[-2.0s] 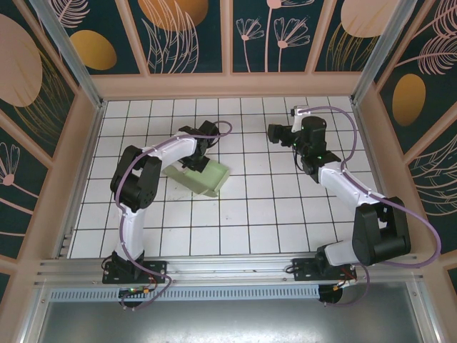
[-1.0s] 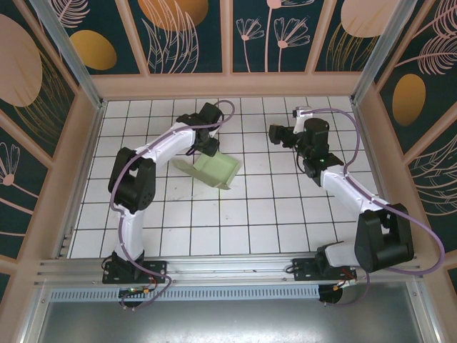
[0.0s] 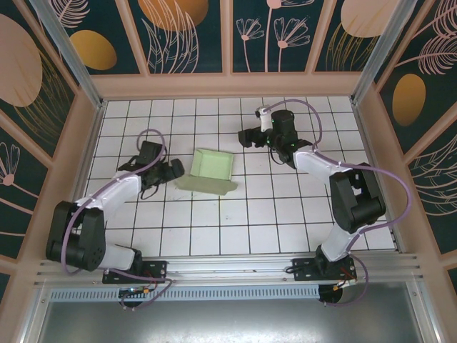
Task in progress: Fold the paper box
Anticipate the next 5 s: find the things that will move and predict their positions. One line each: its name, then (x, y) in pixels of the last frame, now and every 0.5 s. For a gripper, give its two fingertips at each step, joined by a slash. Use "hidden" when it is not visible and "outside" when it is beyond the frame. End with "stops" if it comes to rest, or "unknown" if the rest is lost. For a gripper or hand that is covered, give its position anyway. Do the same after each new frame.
light green paper box: (208, 173) (210, 177) (210, 188) (209, 196) (206, 200) (203, 202) (202, 200) (201, 186) (206, 160) (221, 154) (223, 154)
robot's left gripper: (156, 179)/(178, 169) (172, 157)/(194, 149) (166, 157)/(188, 148) (164, 163)/(186, 155) (163, 167)/(185, 159) (158, 166)/(179, 158) (157, 167)/(179, 159) (136, 157)/(160, 149) (137, 155)/(161, 147) (148, 162)/(167, 152) (187, 155)/(199, 149)
robot's right gripper: (241, 133)/(260, 127) (244, 138)/(263, 133) (223, 154)/(239, 140) (208, 167)/(219, 147) (199, 175)/(205, 155) (194, 183)/(198, 161) (191, 182)/(195, 162) (201, 161)/(208, 151) (232, 150)/(244, 147) (243, 149)/(257, 148) (252, 144)/(267, 143)

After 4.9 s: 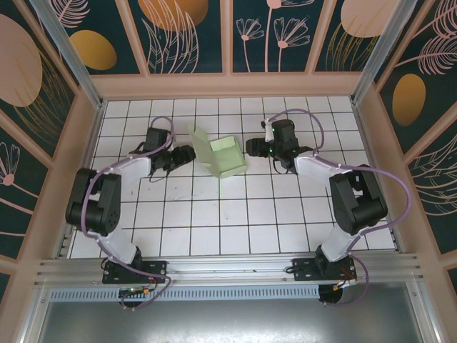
light green paper box: (219, 154) (236, 154) (243, 151) (243, 148) (245, 146) (241, 147) stops
robot's left gripper: (180, 162)/(192, 156) (215, 141)/(226, 137) (225, 145)/(237, 140) (190, 160)/(205, 155) (189, 163)/(204, 159) (189, 163)/(205, 159) (188, 163)/(204, 159) (188, 163)/(204, 159) (187, 161)/(203, 157) (185, 158)/(202, 155) (185, 155)/(201, 152)
robot's right gripper: (249, 144)/(264, 143) (266, 145)/(282, 144) (264, 156)/(277, 149) (261, 148)/(266, 145) (263, 153)/(264, 152) (258, 152)/(259, 151) (258, 151)/(258, 151) (258, 151)/(258, 151) (256, 157)/(260, 154) (256, 160)/(267, 153) (257, 150)/(267, 145)

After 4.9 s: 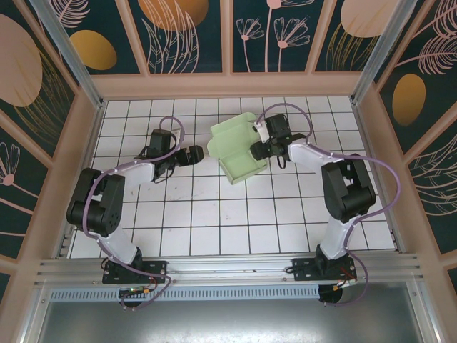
light green paper box: (238, 147) (238, 147) (236, 146) (233, 144) (232, 144) (230, 147) stops
robot's left gripper: (185, 156)/(201, 153) (185, 155)/(202, 153) (186, 157)/(202, 154) (178, 158)/(194, 154) (177, 156)/(194, 152) (177, 153)/(194, 149) (179, 149)/(196, 147) (190, 127)/(202, 133) (198, 124)/(208, 132) (201, 133)/(205, 136) (204, 135)/(204, 135)
robot's right gripper: (256, 151)/(268, 144) (258, 157)/(262, 155) (258, 156)/(258, 156) (255, 158)/(255, 158) (253, 159)/(256, 158) (245, 167)/(258, 162) (244, 153)/(259, 150) (247, 150)/(262, 145) (251, 154)/(265, 150) (253, 153)/(268, 149) (252, 150)/(267, 147)

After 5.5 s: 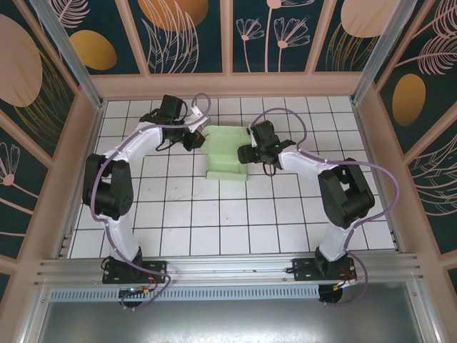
robot's right gripper: (243, 154)/(257, 152) (242, 158)/(256, 157) (246, 159)/(256, 157) (252, 149)/(261, 147) (253, 151)/(256, 150) (252, 149)/(259, 148) (250, 151)/(252, 150) (247, 151)/(250, 150) (248, 151)/(249, 151) (251, 158)/(251, 157) (251, 157)/(251, 156)

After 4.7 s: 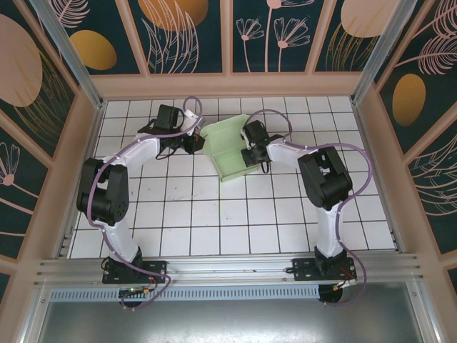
robot's right gripper: (251, 158)/(252, 157) (251, 157)/(252, 157) (247, 158)/(254, 155) (247, 150)/(257, 147) (252, 137)/(265, 132) (252, 130)/(263, 122) (255, 137)/(258, 133) (254, 138)/(256, 136) (253, 138)/(253, 138) (251, 134)/(251, 134) (252, 134)/(252, 134)

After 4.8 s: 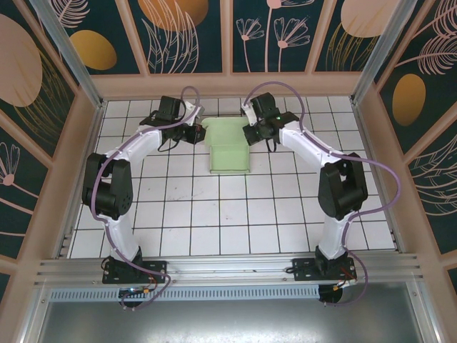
light green paper box: (228, 145) (229, 144) (228, 143) (227, 143) (226, 145) (224, 148) (222, 151) (222, 153) (221, 157) stops
robot's left gripper: (205, 135)/(205, 135) (210, 133)/(210, 133) (210, 132)/(210, 132) (209, 132)/(209, 132) (208, 135)/(208, 135) (207, 141)/(207, 141) (206, 142)/(206, 142) (205, 145)/(205, 145) (204, 150)/(204, 150) (203, 162)/(203, 162) (202, 161)/(202, 161)
robot's right gripper: (250, 133)/(250, 133) (252, 133)/(252, 133) (250, 136)/(250, 136) (249, 135)/(249, 135) (248, 138)/(248, 138) (247, 144)/(247, 144) (245, 146)/(245, 146) (243, 148)/(243, 148) (244, 158)/(244, 158) (243, 163)/(243, 163) (233, 163)/(250, 163)

